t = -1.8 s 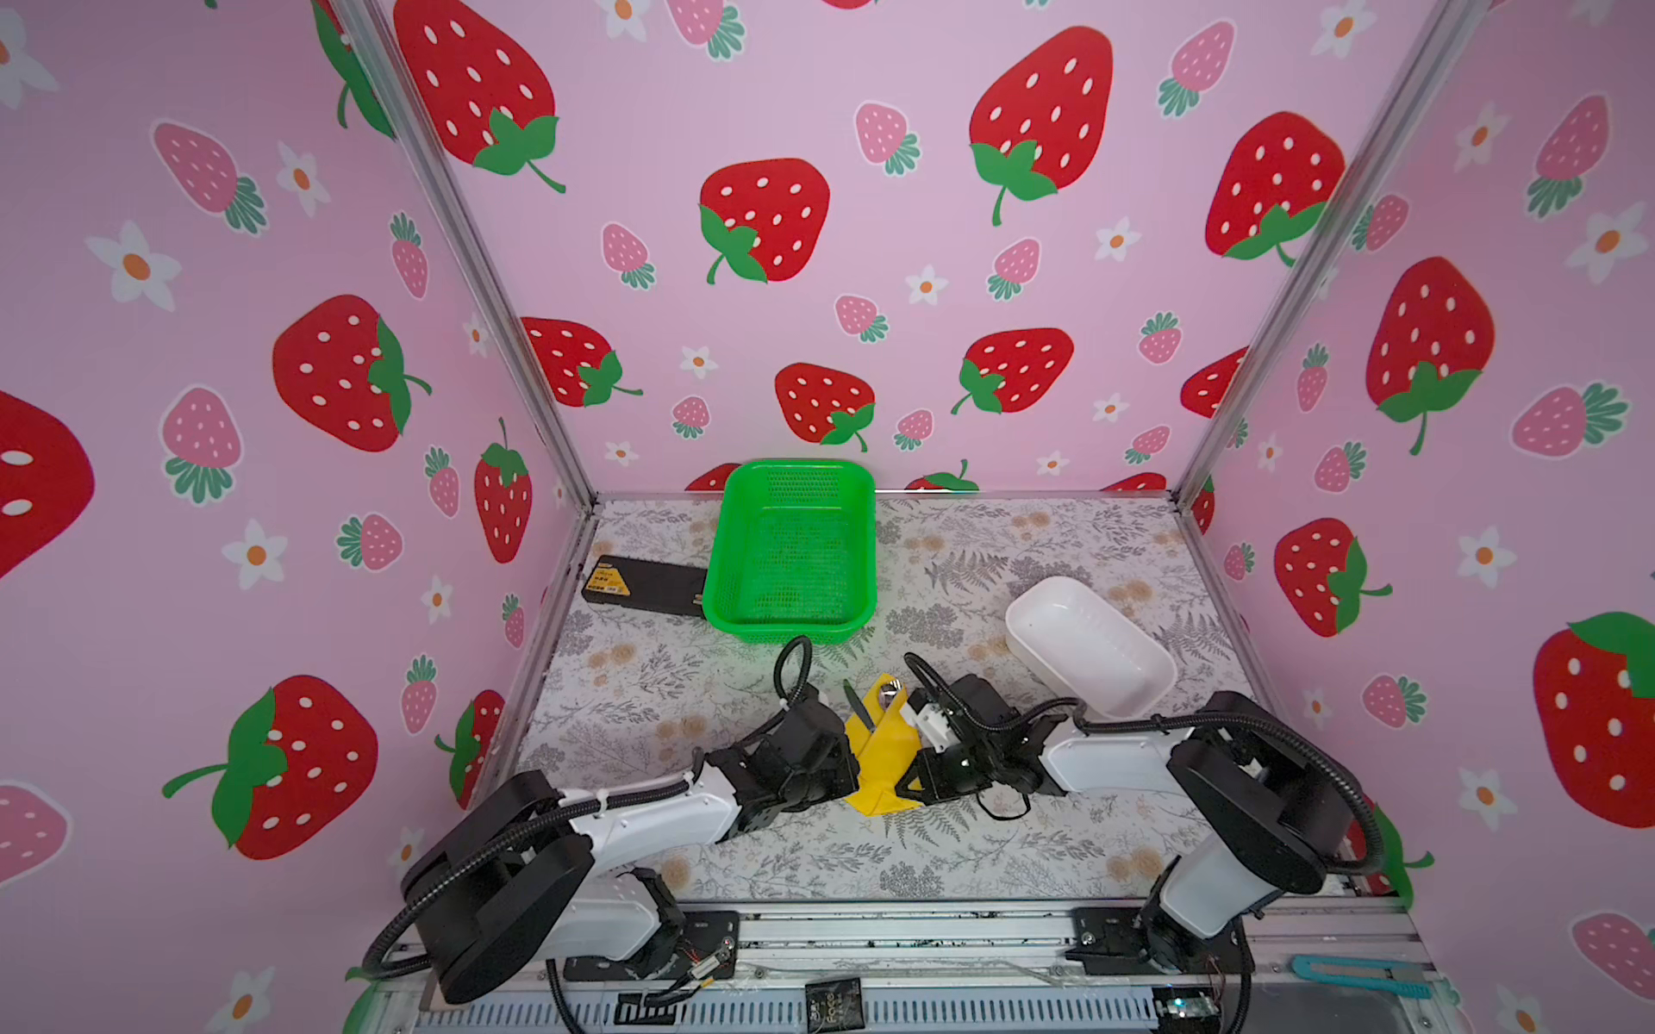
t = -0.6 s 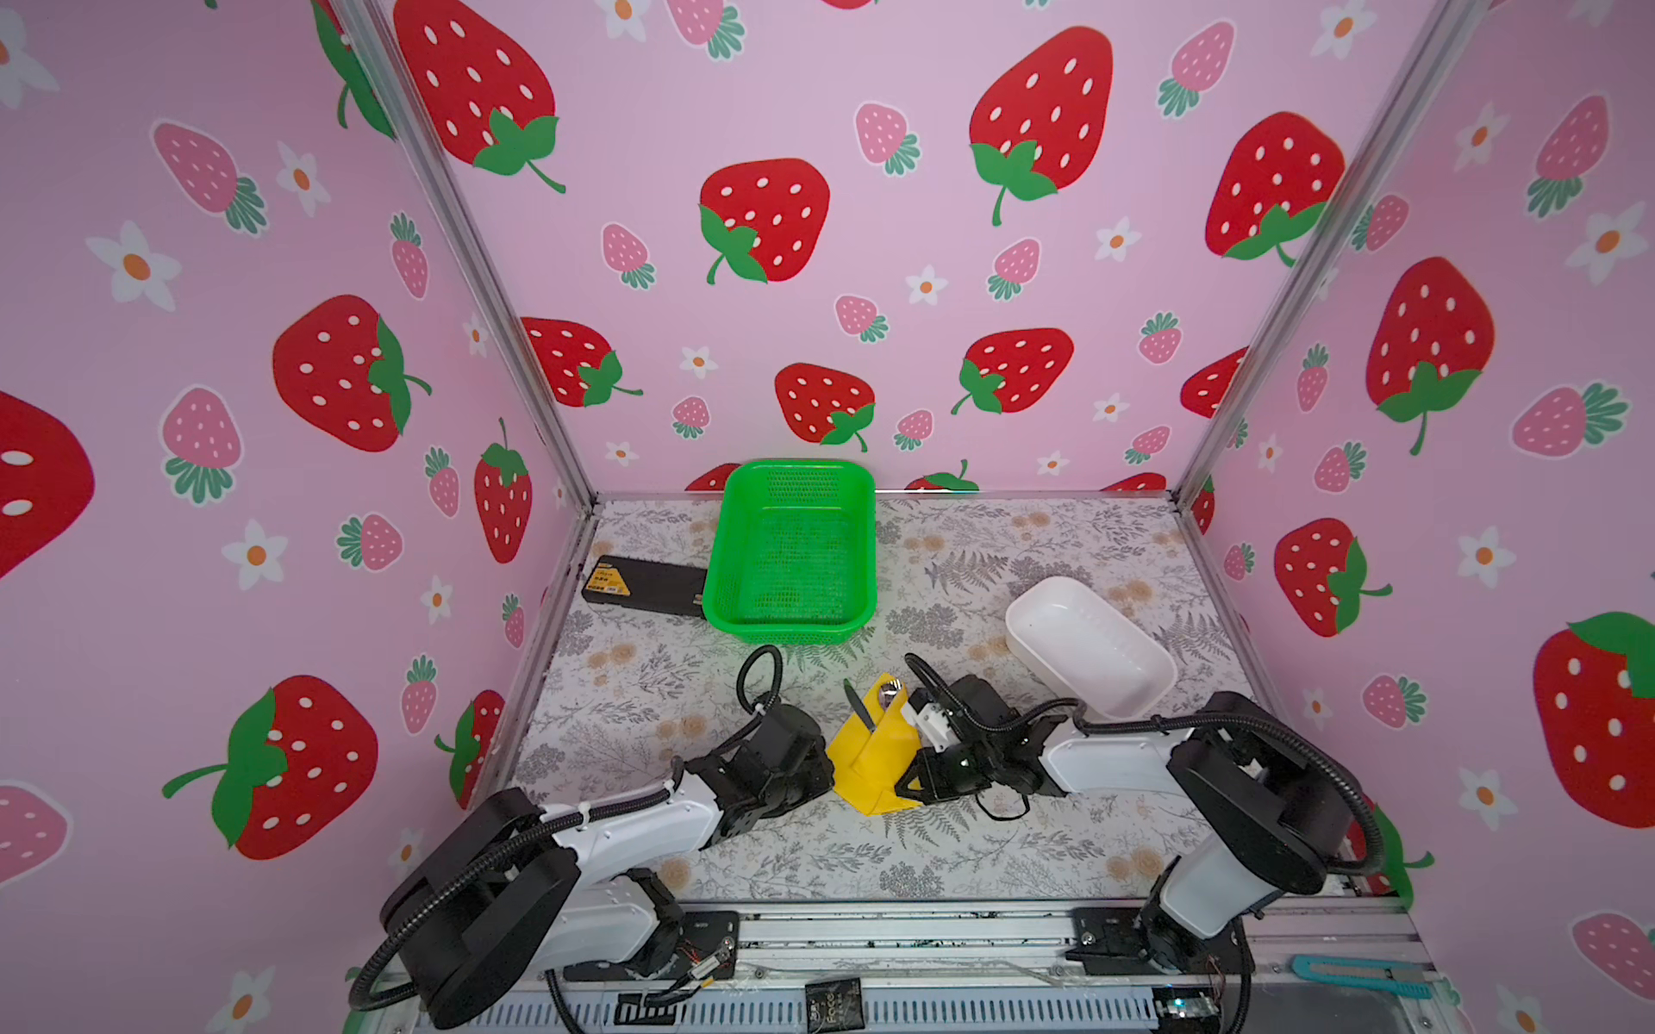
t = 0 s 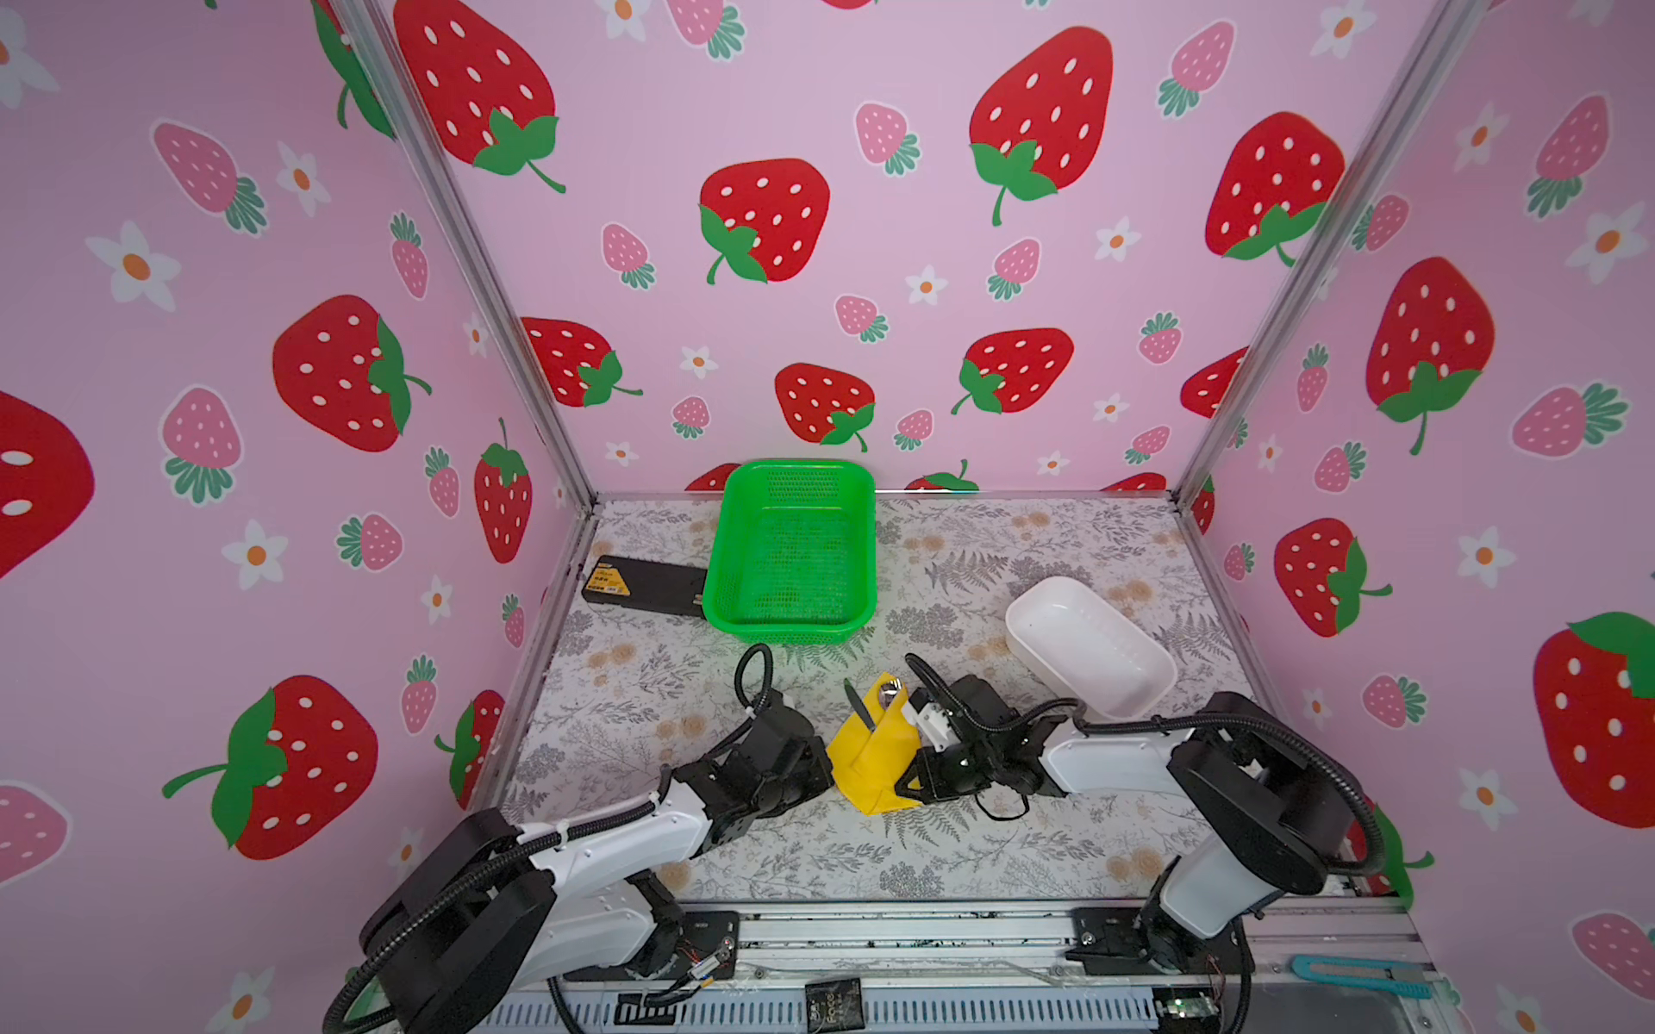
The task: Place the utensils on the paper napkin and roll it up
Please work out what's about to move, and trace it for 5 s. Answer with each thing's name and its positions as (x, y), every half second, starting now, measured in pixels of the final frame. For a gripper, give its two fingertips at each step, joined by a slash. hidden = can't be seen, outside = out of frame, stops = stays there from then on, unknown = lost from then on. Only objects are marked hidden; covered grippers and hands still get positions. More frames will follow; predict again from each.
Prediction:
yellow paper napkin: (882, 755) (896, 743) (907, 739) (912, 739) (917, 739) (921, 739) stops
robot's left gripper: (829, 765)/(829, 765) (857, 737)/(857, 737) (897, 720)/(897, 720) (902, 719)/(902, 719) (926, 714)/(926, 714) (928, 712)/(928, 712) (933, 708)/(933, 708) (947, 708)/(947, 708) stops
robot's right gripper: (895, 786)/(896, 786) (903, 780)/(905, 780) (904, 778)/(907, 778) (910, 774)/(914, 774) (911, 775)/(913, 775) (914, 768)/(917, 768) (922, 774)/(924, 774) (922, 774)/(925, 774) (933, 765)/(947, 765) (934, 758)/(960, 758) (926, 752)/(954, 755)

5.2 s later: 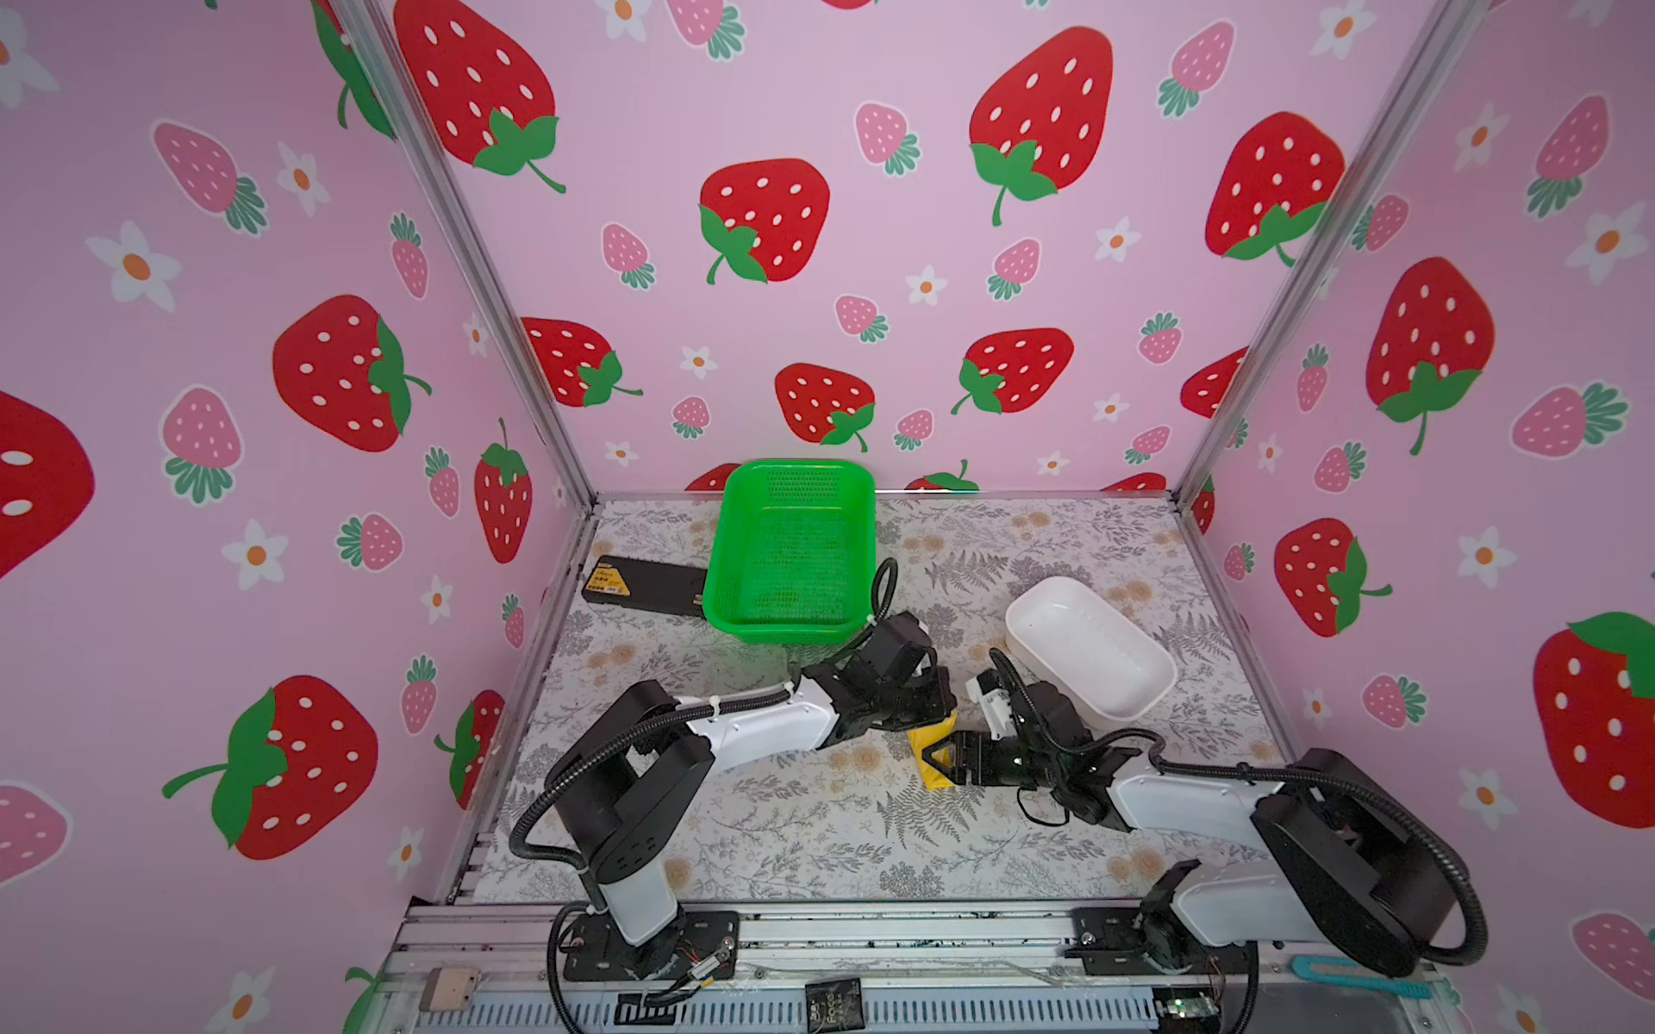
robot's left gripper: (956, 703)/(956, 703) (959, 704)/(959, 704) (960, 704)/(960, 704) (963, 707)/(963, 707) (954, 710)/(967, 706) (931, 714)/(937, 712) (924, 720)/(926, 720) (928, 721)/(928, 721) (930, 723)/(930, 723) (930, 723)/(933, 722) (932, 742)/(933, 742)

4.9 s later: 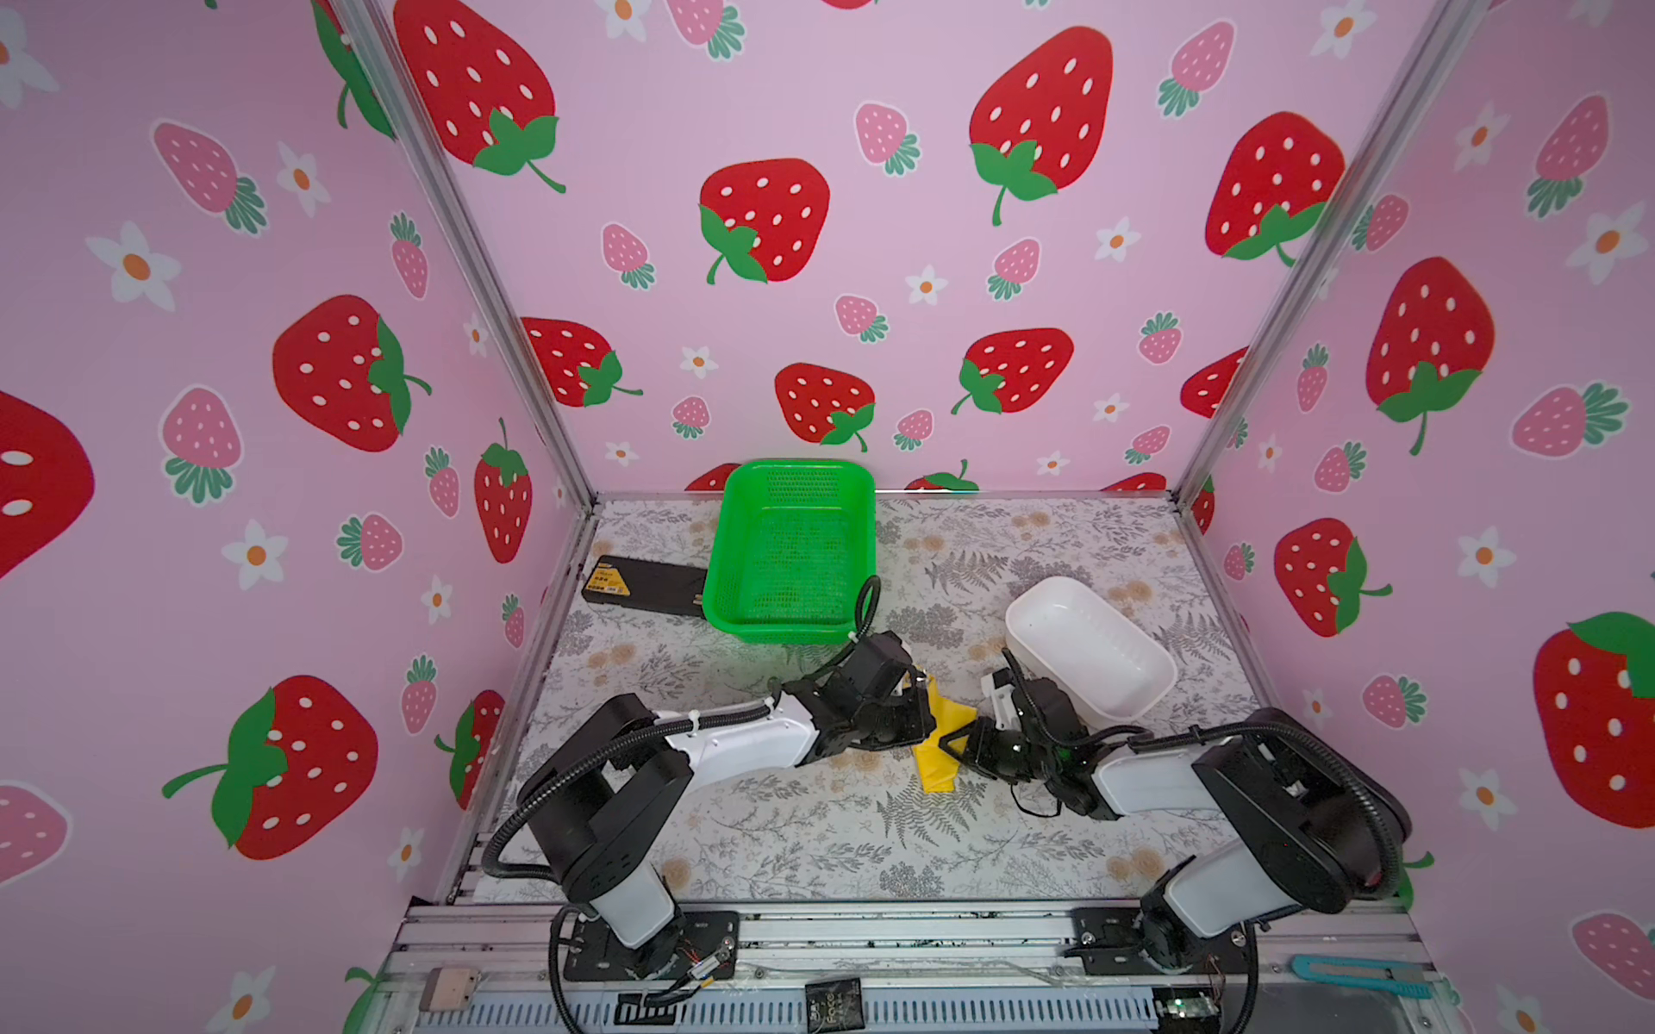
robot's left gripper: (934, 725)/(936, 724) (934, 762)/(934, 762) (926, 748)/(926, 748) (913, 744)/(914, 744) (930, 732)/(931, 732) (928, 744)/(929, 744) (922, 749)/(923, 748) (918, 746)/(920, 745) (915, 720)/(919, 719) (916, 721)/(921, 719) (947, 762)/(948, 762)

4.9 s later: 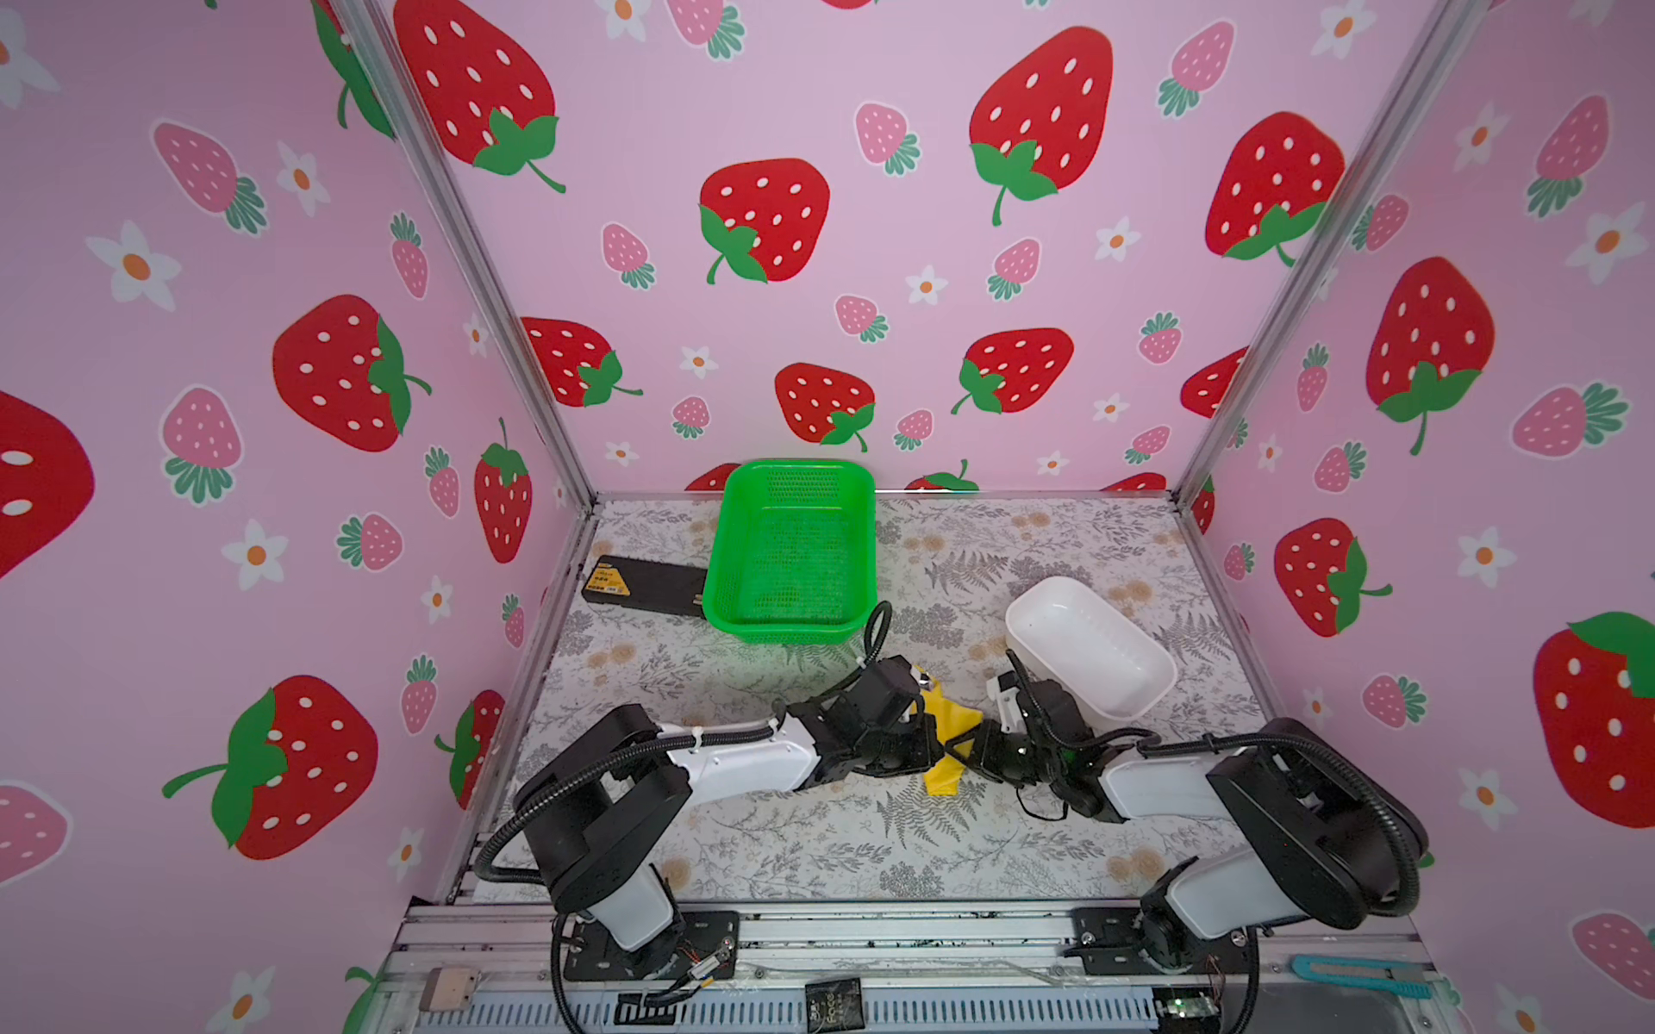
yellow paper napkin: (944, 732) (946, 732) (946, 732) (946, 732) (946, 732) (942, 732) (941, 732) (942, 730) (945, 726) (949, 696) (953, 626)
metal knife: hidden hidden hidden hidden hidden hidden hidden hidden (934, 715) (934, 680) (934, 607)
metal spoon: (934, 721) (934, 721) (934, 721) (934, 721) (934, 721) (934, 721) (934, 721) (936, 720) (939, 715) (941, 683) (942, 612)
metal fork: hidden hidden hidden hidden hidden hidden hidden hidden (939, 715) (942, 683) (945, 612)
robot's left gripper: (942, 752)/(943, 751) (950, 786)/(950, 786) (948, 784)/(948, 784) (930, 746)/(933, 745) (933, 750)/(933, 750) (935, 750)/(935, 750) (936, 750)/(936, 750) (929, 744)/(929, 744) (876, 729)/(889, 726) (835, 703)/(873, 693) (810, 663)/(851, 648)
robot's right gripper: (946, 742)/(950, 745) (948, 743)/(952, 746) (948, 743)/(952, 746) (948, 744)/(952, 746) (947, 741)/(952, 745) (939, 728)/(952, 735) (933, 728)/(940, 732) (933, 729)/(934, 729) (938, 719)/(938, 719) (940, 703)/(940, 703) (947, 631)/(947, 631)

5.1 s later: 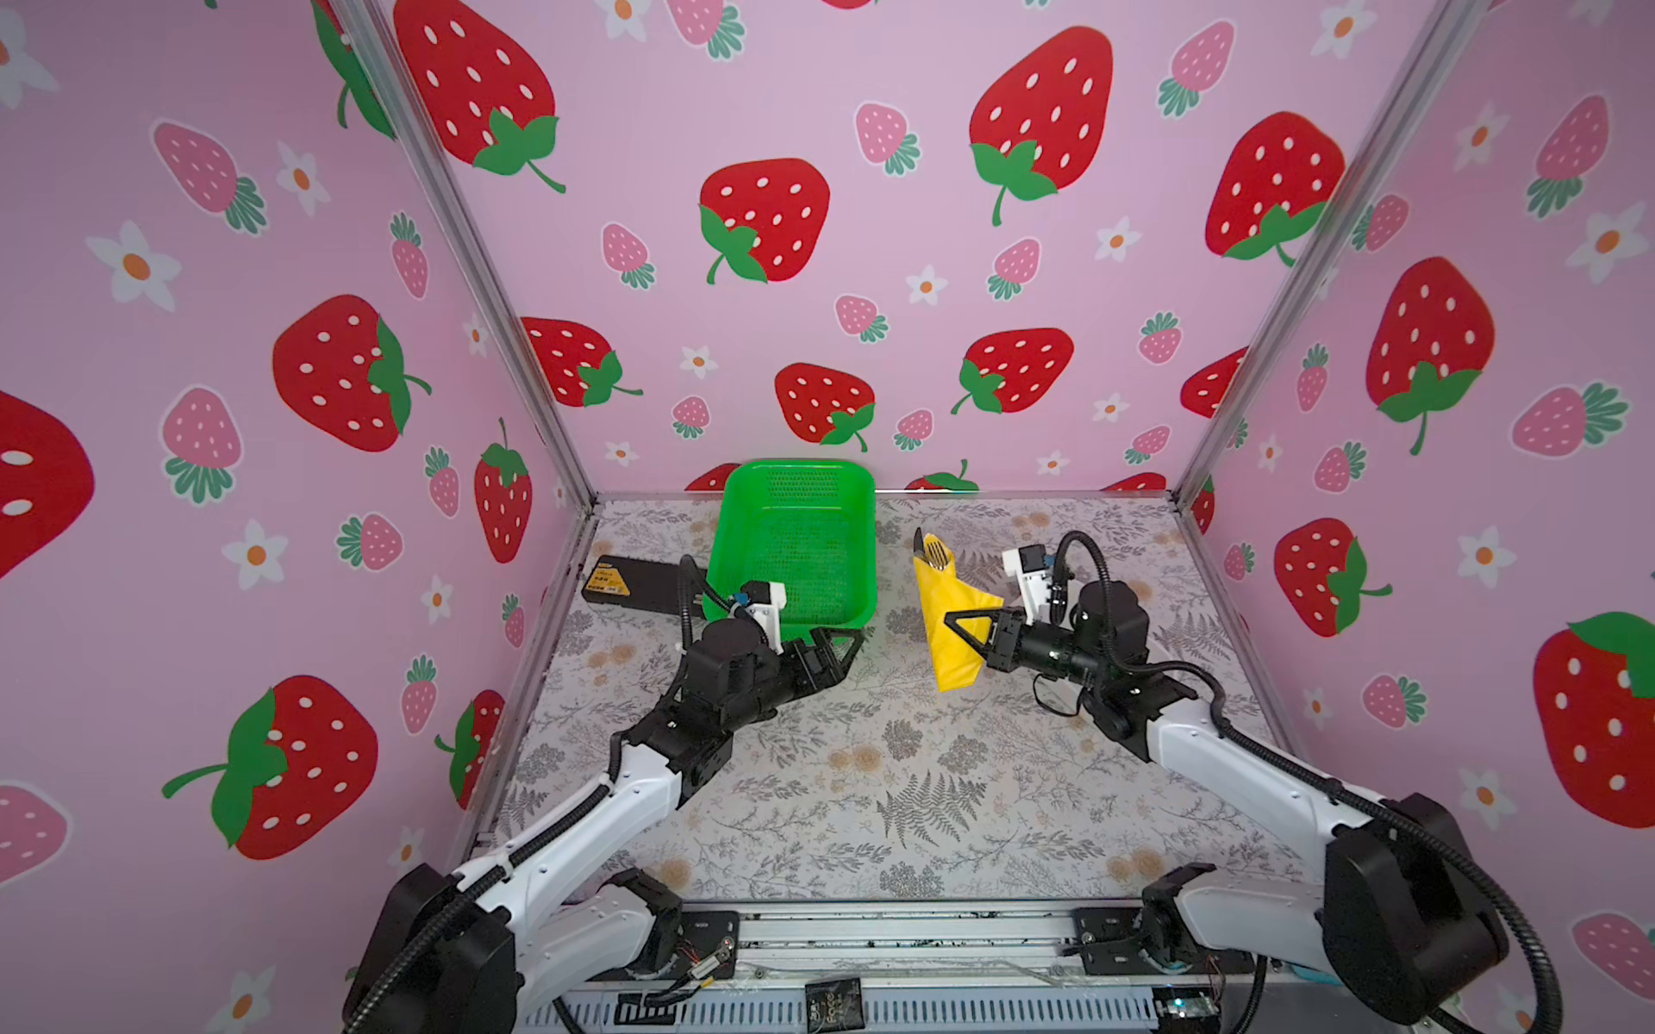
yellow paper napkin: (954, 615) (957, 595) (953, 589) (950, 584) stops
metal knife: (936, 595) (934, 571) (930, 566) (927, 559) (926, 551) stops
metal spoon: (944, 600) (944, 579) (940, 573) (937, 567) (936, 559) stops
metal fork: (946, 600) (946, 579) (943, 573) (940, 567) (939, 559) stops
robot's left gripper: (823, 651)/(861, 637) (869, 626)/(898, 616) (886, 617)/(909, 606) (904, 599)/(921, 589) (928, 582)/(938, 573) (938, 571)/(942, 567) stops
robot's right gripper: (950, 620)/(951, 620) (954, 599)/(955, 599) (949, 596)/(949, 596) (948, 589)/(948, 589) stops

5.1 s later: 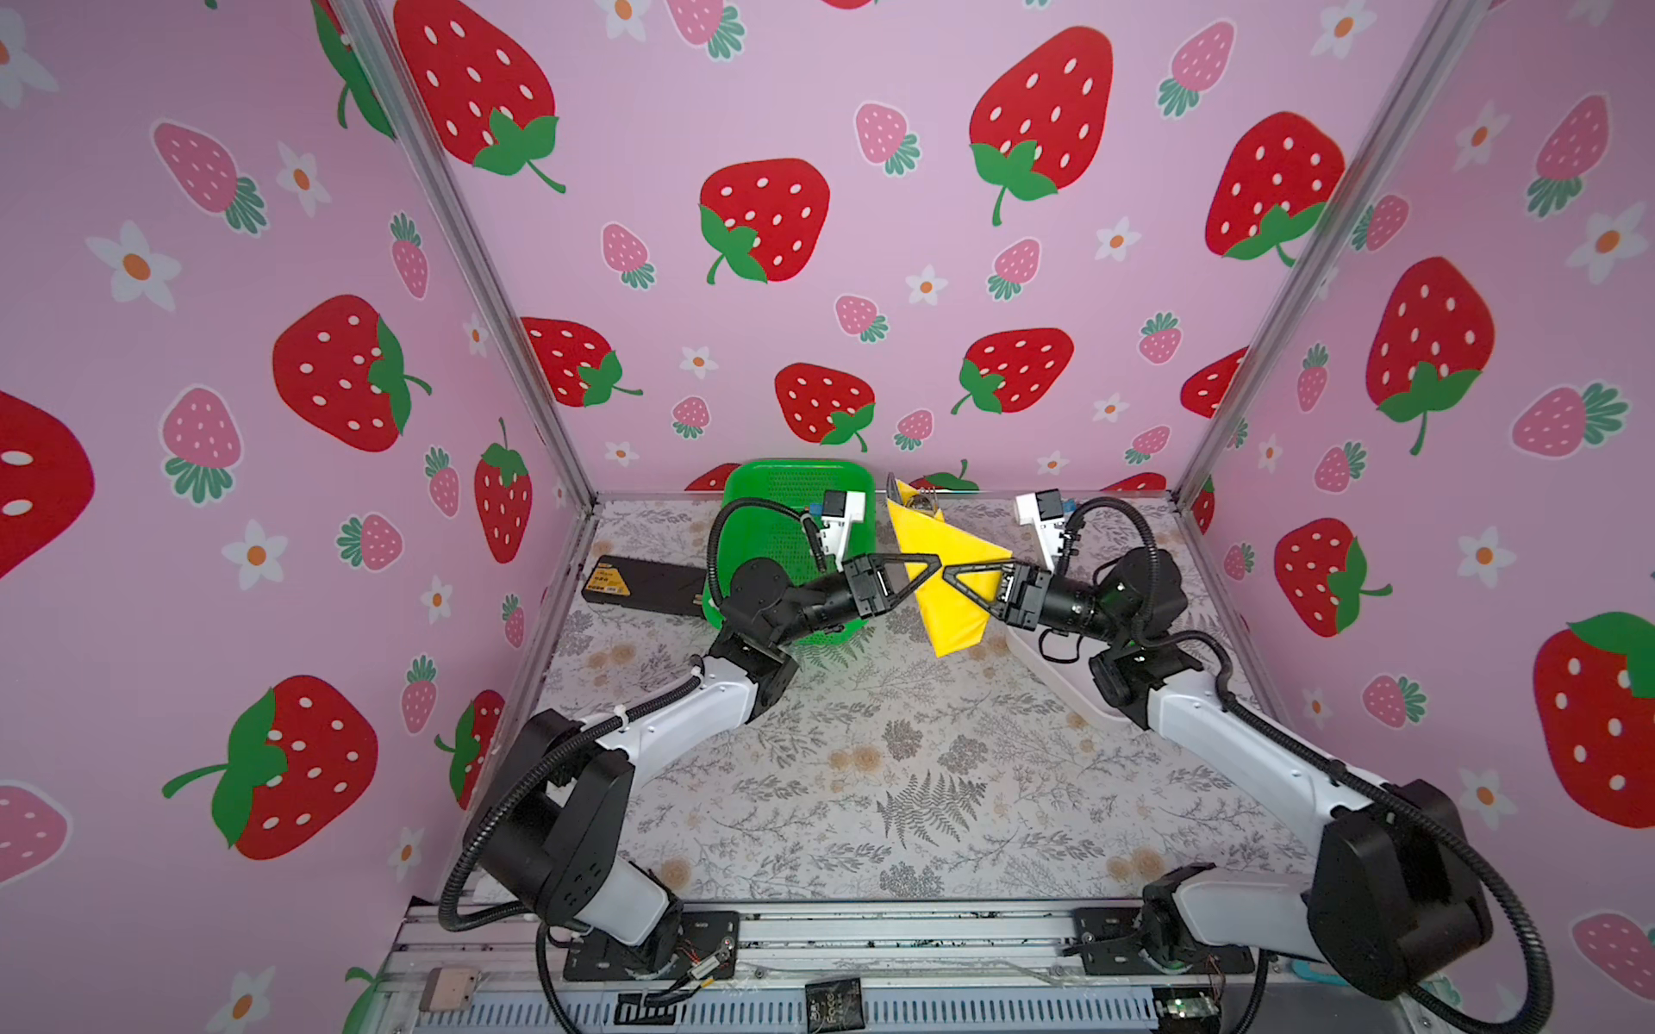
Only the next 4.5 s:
robot's right gripper: (951, 579)/(950, 578) (948, 580)/(948, 580) (949, 579)/(949, 579) (947, 580)/(947, 580) (947, 580)/(947, 579) (952, 577)/(951, 576) (959, 573)/(958, 571) (1002, 550)/(1007, 547) (1015, 551)/(1017, 548) (955, 569)/(961, 567)

